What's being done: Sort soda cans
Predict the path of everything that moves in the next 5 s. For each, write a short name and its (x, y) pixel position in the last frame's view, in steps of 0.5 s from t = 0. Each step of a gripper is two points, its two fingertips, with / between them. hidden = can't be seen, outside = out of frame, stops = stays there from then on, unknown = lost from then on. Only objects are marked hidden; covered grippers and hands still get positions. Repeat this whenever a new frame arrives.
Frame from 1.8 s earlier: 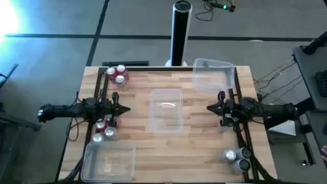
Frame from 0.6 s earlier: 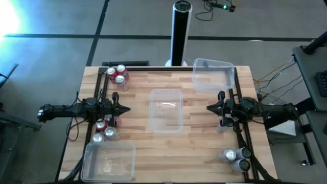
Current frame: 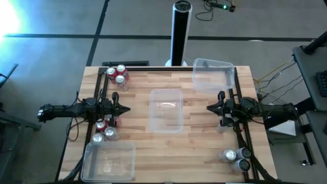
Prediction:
clear plastic bin: (166, 111) (166, 111) (166, 111) (166, 111) (166, 111) (166, 111) (166, 111) (167, 105) (169, 97) (171, 91) (170, 93)
right gripper: (206, 108)/(206, 107) (207, 108)/(207, 106) (207, 107)/(207, 105) (207, 104)/(207, 102) (197, 108)/(197, 105) (181, 119)/(181, 113) (166, 130)/(165, 122) (165, 126)/(164, 120) (168, 119)/(167, 115) (170, 114)/(170, 112) (170, 115)/(169, 113)

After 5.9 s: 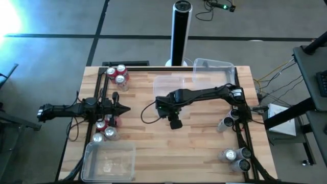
left gripper: (130, 108)/(130, 109) (130, 107)/(130, 108) (130, 105)/(130, 107) (126, 102)/(126, 104) (122, 115)/(122, 117) (119, 127)/(117, 129) (114, 148)/(111, 154) (109, 171)/(105, 181) (104, 175)/(102, 183) (104, 176)/(102, 181) (104, 177)/(103, 180)
right gripper: (168, 117)/(168, 115) (168, 112)/(168, 110) (168, 114)/(167, 111) (167, 116)/(166, 109) (163, 123)/(162, 114) (159, 129)/(158, 118) (155, 135)/(155, 123) (151, 140)/(152, 130) (150, 146)/(151, 135) (151, 147)/(152, 136) (152, 148)/(153, 138)

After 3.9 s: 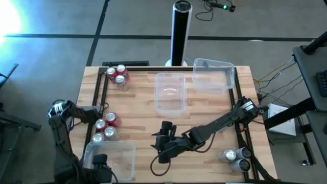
clear plastic bin: (109, 162) (111, 160) (113, 159) (121, 143) (134, 117) (130, 90) (127, 86) (120, 87) (123, 88) (127, 94) (130, 94)
left gripper: (104, 175)/(102, 183) (104, 176)/(102, 181) (104, 177)/(103, 180) (113, 162)/(113, 165) (129, 138)/(128, 140) (126, 104)/(125, 106) (132, 94)/(130, 96) (136, 91)/(134, 92) (140, 91)/(138, 92) (144, 96)/(142, 96) (148, 95)/(145, 95)
right gripper: (150, 146)/(151, 135) (151, 147)/(152, 136) (152, 148)/(153, 137) (156, 150)/(157, 139) (163, 151)/(165, 141) (173, 147)/(176, 137) (183, 140)/(187, 131) (189, 149)/(193, 139) (193, 159)/(196, 149) (195, 168)/(197, 157) (196, 170)/(198, 160)

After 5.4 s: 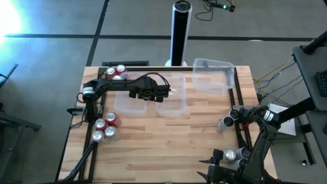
clear plastic bin: (213, 76) (213, 76) (213, 76) (213, 76) (213, 76) (213, 76) (213, 76) (213, 76) (214, 76) (214, 80) (211, 86)
left gripper: (149, 95)/(145, 95) (150, 89)/(141, 85) (145, 86)/(137, 93) (142, 86)/(137, 96) (144, 87)/(143, 97) (149, 86)/(148, 96) (150, 88)/(150, 95) (149, 89)/(150, 94) (147, 88)/(149, 93) stops
right gripper: (197, 171)/(198, 161) (197, 171)/(198, 161) (197, 172)/(199, 162) (184, 137)/(186, 127) (188, 114)/(190, 104) (196, 96)/(198, 86) (196, 83)/(200, 74) (196, 77)/(200, 71) (195, 75)/(197, 73) (197, 71)/(198, 69) (202, 69)/(204, 68)

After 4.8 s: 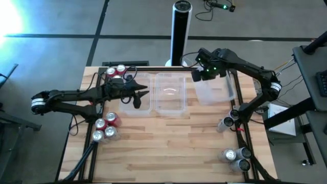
clear plastic bin: (213, 83) (208, 90) (207, 90) (207, 91) (206, 91) stops
left gripper: (148, 87)/(150, 91) (148, 87)/(150, 92) (148, 87)/(150, 92) (148, 87)/(150, 92) (148, 87)/(150, 92) (148, 87)/(150, 92) (148, 87)/(150, 92) (147, 90)/(148, 94) (145, 92)/(146, 96) stops
right gripper: (204, 67)/(206, 66) (197, 72)/(199, 71) (197, 71)/(199, 71) (202, 70)/(206, 68) (208, 70)/(214, 66) (210, 74)/(214, 70) (208, 76)/(212, 72) (206, 79)/(209, 76) (202, 89)/(205, 85) (200, 96)/(202, 92) (200, 99)/(201, 95)

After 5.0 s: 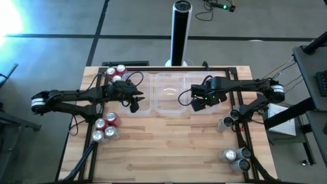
left gripper: (144, 93)/(145, 98) (145, 94)/(146, 99) (149, 91)/(151, 97) (146, 87)/(146, 92) (149, 90)/(149, 95) (148, 91)/(148, 96) (147, 92)/(146, 97) (146, 93)/(145, 98) (142, 97)/(141, 102) (139, 99)/(138, 104) (135, 100)/(134, 105)
right gripper: (200, 99)/(201, 95) (195, 93)/(197, 88) (188, 97)/(191, 93) (187, 99)/(190, 95) (187, 100)/(190, 96) (192, 98)/(194, 94) (197, 97)/(199, 93) (201, 95)/(204, 91) (203, 95)/(206, 91) (205, 97)/(207, 93) (206, 97)/(208, 93)

